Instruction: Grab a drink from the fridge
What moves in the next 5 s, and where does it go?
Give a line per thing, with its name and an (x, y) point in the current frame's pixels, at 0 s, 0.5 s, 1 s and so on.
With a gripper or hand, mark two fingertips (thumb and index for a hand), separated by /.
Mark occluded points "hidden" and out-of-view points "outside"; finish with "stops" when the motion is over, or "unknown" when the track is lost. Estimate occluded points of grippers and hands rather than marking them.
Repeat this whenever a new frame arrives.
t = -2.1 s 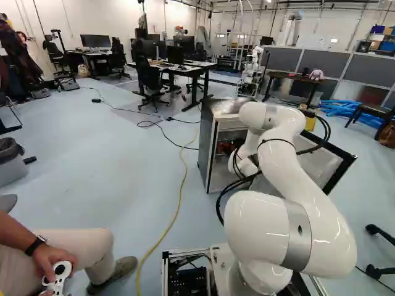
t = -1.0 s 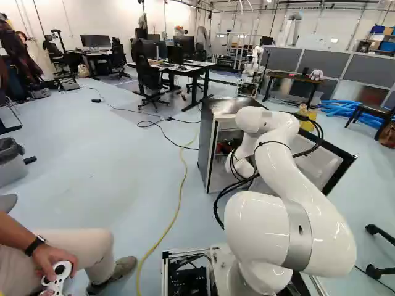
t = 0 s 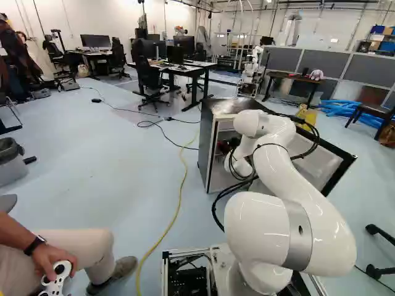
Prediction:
red soda can: (224, 147) (224, 147) (224, 147) (224, 147) (224, 147) (224, 147) (225, 147) (227, 146) (229, 145) (231, 144) (233, 144)
human hand: (52, 279)/(72, 275) (51, 280)/(72, 275) (49, 281)/(72, 275) (48, 282)/(72, 275) (46, 282)/(72, 275) (44, 283)/(72, 275) (44, 283)/(71, 275) (43, 284)/(71, 276) stops
robot's right gripper: (220, 143)/(229, 143) (220, 143)/(229, 142) (220, 143)/(229, 142) (221, 143)/(227, 142) (222, 143)/(227, 142) (222, 143)/(227, 143) (222, 144)/(228, 144) (224, 142)/(229, 142) (225, 141)/(231, 141) (227, 142)/(233, 142) (229, 141)/(235, 141)

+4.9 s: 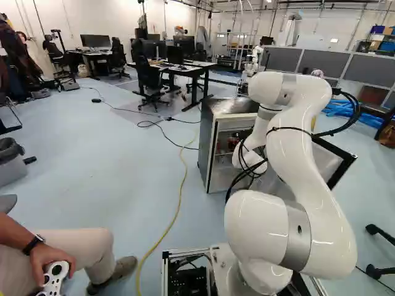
red soda can: (233, 144) (235, 143) (238, 142) (241, 139) (243, 136) (245, 133) (246, 131) (247, 128) (247, 125) (246, 120) (246, 115)
robot's right gripper: (229, 141)/(235, 141) (231, 140)/(238, 140) (234, 138)/(241, 138) (237, 136)/(244, 136) (239, 132)/(246, 132) (241, 128)/(248, 129) (242, 126)/(249, 126) (243, 123)/(250, 123) (243, 120)/(251, 119) (243, 115)/(251, 115) (242, 111)/(250, 110)

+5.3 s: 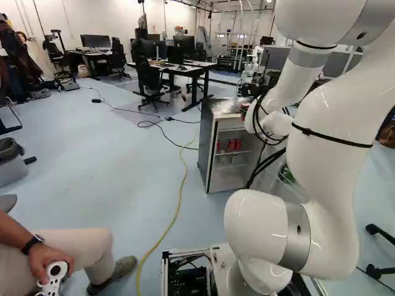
robot's right gripper: (242, 108)/(249, 107) (241, 103)/(248, 102) (240, 101)/(247, 100) (238, 100)/(245, 99) (240, 98)/(247, 97) (242, 97)/(249, 97) (243, 100)/(250, 100) (243, 100)/(250, 100) (243, 101)/(249, 101) (240, 101)/(252, 102) (237, 101)/(257, 102)

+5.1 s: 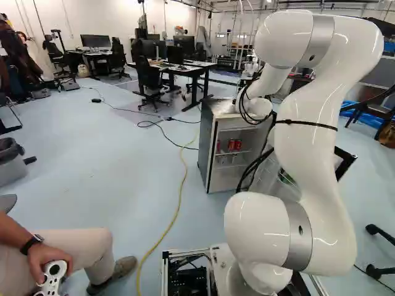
human hand: (40, 282)/(68, 274) (39, 283)/(68, 274) (38, 284)/(68, 274) (36, 287)/(68, 274) (36, 288)/(68, 274) stops
robot's right gripper: (237, 101)/(257, 102) (237, 102)/(258, 103) (237, 104)/(259, 105) (240, 103)/(262, 105) (249, 101)/(273, 103) (261, 102)/(287, 106) (273, 105)/(301, 111) (284, 111)/(312, 119) (291, 115)/(320, 125) (297, 117)/(326, 130) (300, 122)/(329, 136)

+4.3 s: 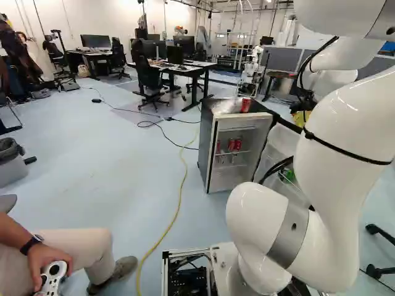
robot's right gripper: (294, 116)/(324, 128) (299, 119)/(329, 133) (302, 125)/(331, 140) (306, 125)/(335, 139) (310, 123)/(337, 137) (314, 122)/(341, 136) (318, 123)/(345, 137) (323, 124)/(350, 139) (324, 128)/(351, 143) (321, 134)/(347, 148) (319, 138)/(344, 153)

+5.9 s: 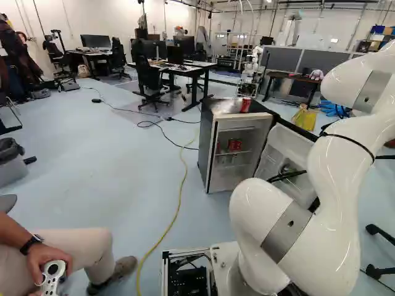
black mini fridge door with white lining: (299, 165) (296, 166) (294, 167) (292, 168) (288, 169) (283, 170) (278, 170) (272, 171) (266, 171) (259, 171) (252, 171)
human hand: (39, 283)/(68, 274) (40, 282)/(68, 274) (41, 282)/(68, 274) (41, 281)/(68, 274) (41, 281)/(68, 274) (41, 281)/(68, 274) (42, 281)/(68, 274) (43, 280)/(68, 274) stops
robot's right gripper: (320, 140)/(346, 156) (318, 141)/(344, 157) (314, 142)/(340, 158) (309, 142)/(335, 158) (305, 142)/(330, 158) (300, 143)/(326, 158) (295, 143)/(321, 159) (290, 143)/(316, 159) (285, 144)/(310, 159) (279, 144)/(305, 159) (272, 143)/(298, 157)

